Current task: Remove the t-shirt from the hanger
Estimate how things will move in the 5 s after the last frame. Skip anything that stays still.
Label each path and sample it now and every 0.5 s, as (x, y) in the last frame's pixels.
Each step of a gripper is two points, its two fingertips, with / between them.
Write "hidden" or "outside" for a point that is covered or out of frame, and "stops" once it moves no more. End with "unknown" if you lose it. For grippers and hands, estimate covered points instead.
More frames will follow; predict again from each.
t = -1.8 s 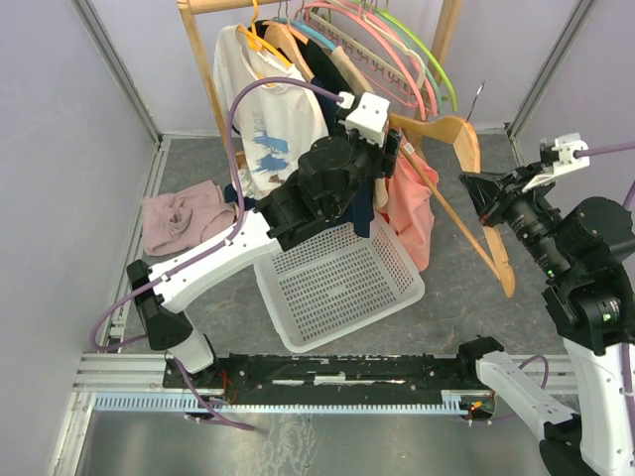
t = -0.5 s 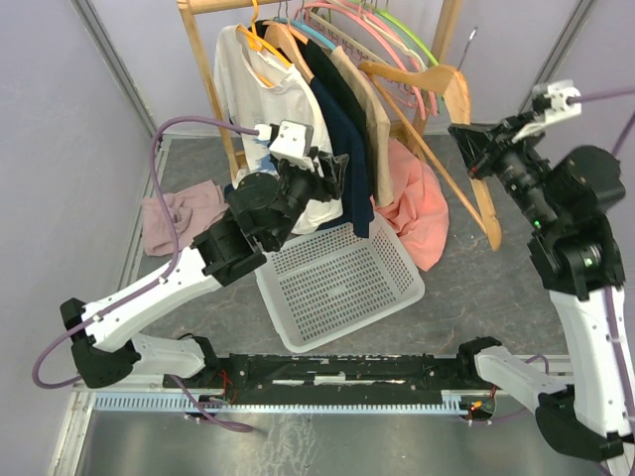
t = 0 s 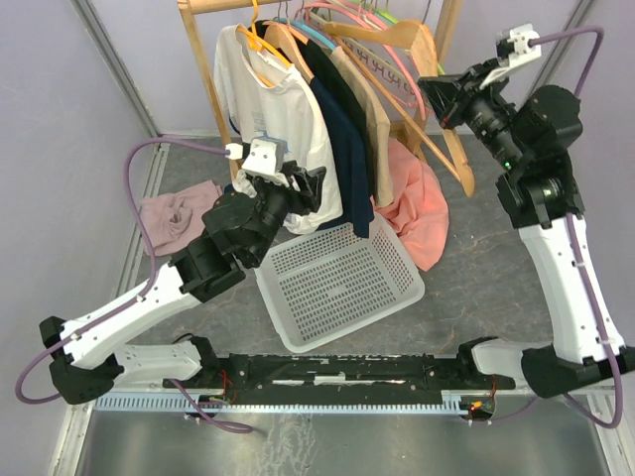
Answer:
wooden hanger: (415, 84) (393, 64) (380, 51) (380, 49) (371, 52) (358, 58) (351, 66) stops
robot's left gripper: (297, 162)/(324, 167) (290, 168)/(317, 173) (291, 167)/(318, 172) (294, 165)/(321, 169) (293, 164)/(319, 168) (292, 164)/(319, 168) (292, 165)/(319, 169) (290, 164)/(317, 168) (288, 164)/(316, 168) (280, 163)/(308, 166) (274, 166)/(302, 169)
robot's right gripper: (427, 78)/(428, 78) (399, 59)/(399, 59) (381, 51)/(382, 51) (384, 48)/(385, 48) (374, 40)/(374, 40) (352, 45)/(352, 45) (345, 48)/(346, 48) (347, 64)/(366, 54) (399, 88)/(430, 78) (429, 165)/(463, 166) (407, 188)/(440, 192)

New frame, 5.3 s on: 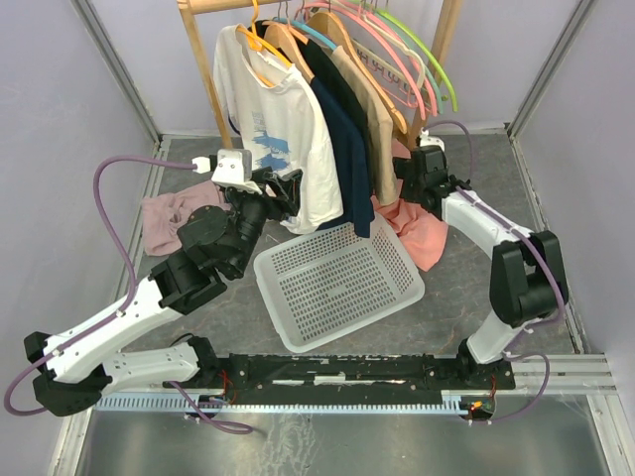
salmon pink t-shirt: (411, 205) (411, 205) (411, 205) (413, 208) (435, 212) (467, 199) (449, 187) (414, 193) (381, 215) (352, 254) (346, 282)
robot's left gripper: (272, 167)/(300, 170) (271, 168)/(299, 170) (269, 169)/(298, 171) (270, 169)/(298, 171) (271, 169)/(299, 171) (274, 171)/(302, 174) (270, 174)/(299, 177) (263, 180)/(291, 183) (256, 179)/(285, 181) stops
robot's right gripper: (393, 190)/(424, 194) (384, 185)/(413, 190) (400, 192)/(400, 192) (423, 187)/(423, 187) (471, 175)/(471, 175) (501, 127)/(501, 127) (486, 112)/(486, 112) (447, 110)/(447, 110) (379, 139)/(379, 139) (335, 218)/(335, 218) (348, 266)/(348, 266)

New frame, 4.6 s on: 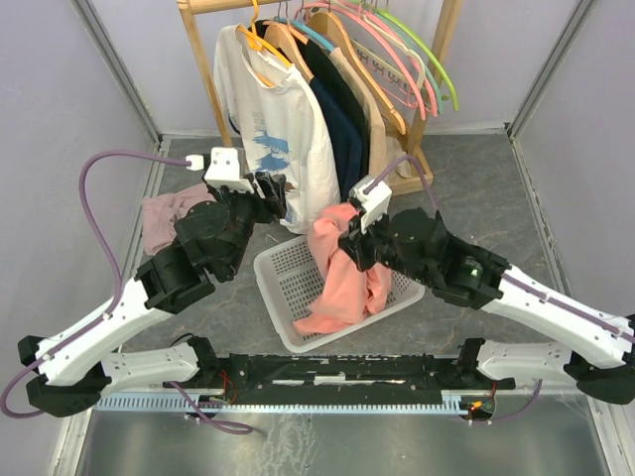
salmon pink t-shirt: (346, 274) (346, 285) (346, 293) (347, 289) stops
tan t-shirt: (365, 122) (367, 121) (368, 121) (368, 121) (368, 121) (368, 121) (368, 121) (370, 120) (369, 118) (369, 110) (371, 105)
blue plastic hanger: (328, 64) (330, 64) (330, 63) (330, 63) (330, 63) (330, 63) (330, 63) (332, 62) (331, 59) (337, 53) (349, 50)
robot's left gripper: (253, 174)/(283, 175) (254, 179)/(284, 180) (256, 179)/(286, 179) (260, 178)/(295, 178) (274, 178)/(311, 182) (280, 177)/(317, 181) (282, 176)/(319, 181) (282, 176)/(318, 180) (279, 175)/(316, 179) (279, 174)/(316, 178) (280, 168)/(317, 171)
robot's right gripper: (338, 237)/(338, 237) (345, 266)/(345, 266) (330, 277)/(340, 270) (337, 208)/(365, 192) (368, 90)/(399, 77) (357, 67)/(381, 56) (347, 64)/(366, 55) (342, 66)/(355, 60) (344, 62)/(347, 61) (349, 52)/(352, 51) (359, 42)/(362, 41)

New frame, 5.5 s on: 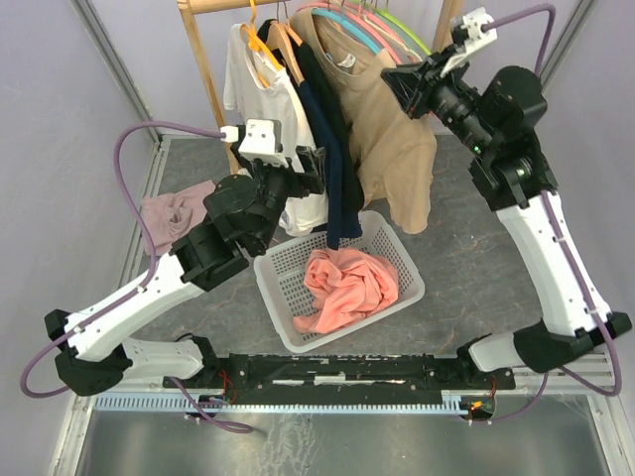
tan t-shirt: (380, 121) (406, 143) (421, 164) (424, 172) (422, 173) (420, 174) (420, 175) (420, 178) (419, 180) (417, 179) (414, 177)
blue plastic hanger: (366, 60) (402, 83) (419, 101) (420, 108) (418, 106) (413, 104) (411, 105) (410, 108) (407, 110) (406, 107) (404, 104)
robot's left gripper: (283, 145)/(322, 148) (293, 106)/(336, 109) (331, 73)/(376, 78) (329, 51)/(364, 53) (369, 48)/(369, 48) (403, 70)/(403, 70) (383, 65)/(410, 80) (379, 45)/(410, 62) (397, 52)/(407, 58) (394, 58)/(394, 58) (383, 48)/(383, 48)
robot's right gripper: (389, 68)/(392, 67) (440, 107)/(443, 105) (465, 134)/(468, 132) (459, 143)/(463, 140) (454, 138)/(457, 136) (434, 128)/(437, 126) (434, 129)/(437, 127) (434, 134)/(437, 132) (431, 136)/(434, 134) (428, 140)/(455, 123) (445, 184)/(474, 169)

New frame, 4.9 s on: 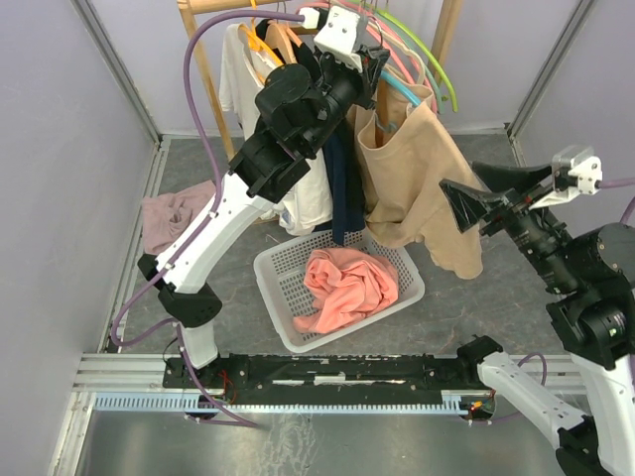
tan t-shirt: (414, 177) (412, 177) (409, 185) (388, 188) (376, 185) (376, 196) stops
blue plastic hanger: (404, 104) (402, 102) (397, 103) (389, 104) (385, 112) (385, 139) (395, 150) (411, 167) (416, 168) stops
robot's left gripper: (385, 49)/(385, 49) (378, 47)/(378, 47) (365, 43)/(365, 43) (356, 46)/(356, 46) (354, 53)/(354, 53) (362, 78)/(362, 78) (378, 91)/(378, 91) (394, 100)/(394, 100) (399, 102)/(399, 102) (389, 95)/(407, 104) (349, 105)/(376, 118)
robot's right gripper: (443, 176)/(472, 161) (451, 206)/(464, 201) (455, 227)/(455, 227) (442, 239)/(442, 239) (438, 224)/(461, 228) (470, 154)/(500, 154) (426, 128)/(453, 113) (398, 140)/(419, 128) (405, 147)/(412, 143) (411, 146)/(413, 146) (416, 148)/(418, 147)

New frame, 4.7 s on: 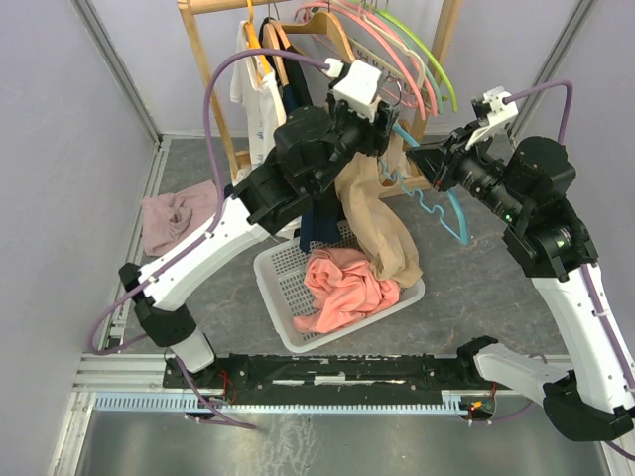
tan t-shirt: (376, 201) (375, 196) (377, 199) (380, 185) (379, 187) (376, 190) (377, 187) (376, 219) (372, 244) (373, 252) (374, 256)
blue plastic hanger: (418, 170) (421, 170) (422, 171) (439, 163) (448, 170) (467, 164) (473, 153) (475, 151) (469, 157) (465, 159) (462, 162)
robot's left gripper: (373, 99)/(397, 111) (354, 112)/(380, 126) (375, 126)/(376, 126) (365, 88)/(365, 88) (352, 84)/(352, 84) (346, 84)/(346, 84) (371, 100)/(371, 100) (357, 142)/(357, 142) (345, 226)/(345, 226) (348, 240)/(374, 256) (349, 247)/(379, 266)
robot's right gripper: (412, 148)/(414, 147) (419, 148)/(421, 147) (420, 149)/(422, 148) (448, 156)/(450, 155) (465, 171)/(467, 170) (487, 168)/(489, 167) (495, 144)/(498, 143) (494, 142)/(496, 142) (482, 147)/(485, 147) (477, 149)/(479, 148) (475, 151)/(477, 150)

